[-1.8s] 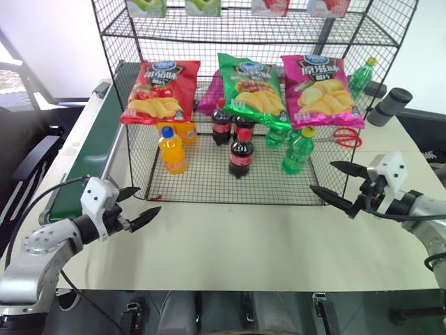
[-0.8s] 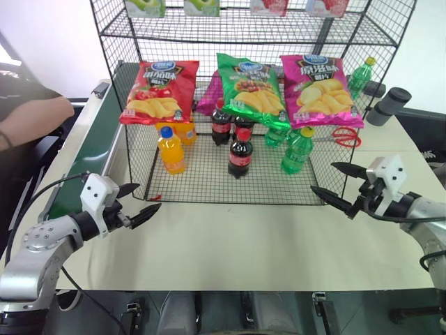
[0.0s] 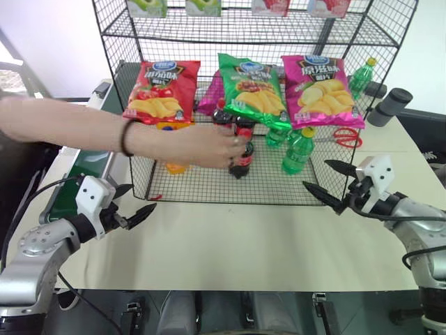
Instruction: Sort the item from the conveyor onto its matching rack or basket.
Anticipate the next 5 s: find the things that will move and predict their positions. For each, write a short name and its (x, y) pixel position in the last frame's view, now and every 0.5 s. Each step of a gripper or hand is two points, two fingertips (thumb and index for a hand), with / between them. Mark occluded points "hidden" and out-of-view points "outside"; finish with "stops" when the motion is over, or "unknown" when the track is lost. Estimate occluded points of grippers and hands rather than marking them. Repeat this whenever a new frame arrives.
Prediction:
cola bottle with red cap: (240, 154) (177, 112) (113, 70) (84, 40) (109, 55) (116, 65) (111, 73) (105, 82) (100, 91) (95, 101) (87, 114)
left gripper: (134, 185)/(157, 203) (135, 185)/(159, 202) (136, 184)/(160, 200) (137, 182)/(162, 196) (109, 180)/(137, 187) (81, 174)/(114, 178) (59, 181)/(94, 178) (48, 179)/(84, 170) (51, 179)/(87, 172) (53, 179)/(89, 172) (56, 179)/(91, 172)
right gripper: (324, 161)/(302, 181) (306, 161)/(285, 182) (287, 162)/(267, 183) (265, 161)/(245, 184) (256, 162)/(236, 186) (248, 162)/(229, 186) (244, 161)/(225, 185) (240, 163)/(222, 187) (242, 162)/(223, 185) (243, 161)/(224, 185) (240, 165)/(222, 188)
human hand: (238, 133)/(247, 140) (168, 87)/(180, 91) (99, 42)/(114, 43) (63, 16)/(79, 15) (88, 29)/(104, 28) (47, 35)/(78, 28) outside outside outside outside outside

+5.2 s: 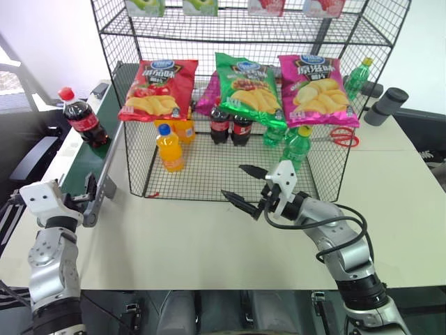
cola bottle with red cap: (84, 119) (77, 133) (68, 149) (58, 167) (50, 172) (123, 137) (204, 177) (209, 181) (222, 167) (234, 154) (237, 150)
left gripper: (56, 179)/(91, 172) (59, 179)/(94, 174) (56, 179)/(93, 172) (56, 179)/(89, 171) (47, 183)/(82, 175) (124, 149)/(153, 159) (197, 181)/(215, 202) (202, 183)/(219, 206) (196, 183)/(213, 209) (182, 183)/(200, 208) (181, 181)/(199, 205)
right gripper: (238, 166)/(221, 190) (238, 166)/(221, 191) (238, 167)/(221, 191) (236, 169)/(219, 194) (236, 170)/(219, 195) (234, 165)/(222, 195) (218, 167)/(205, 196) (214, 174)/(201, 195) (227, 161)/(213, 179) (243, 149)/(225, 160) (247, 146)/(227, 155)

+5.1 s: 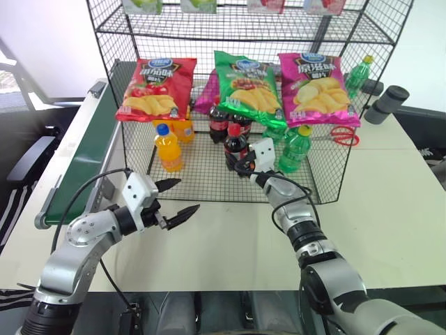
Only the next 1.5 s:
left gripper: (181, 180)/(200, 204) (175, 176)/(194, 200) (169, 175)/(189, 198) (157, 177)/(178, 199)
right gripper: (247, 145)/(226, 155) (258, 149)/(237, 163) (271, 155)/(251, 173) (294, 158)/(275, 181)

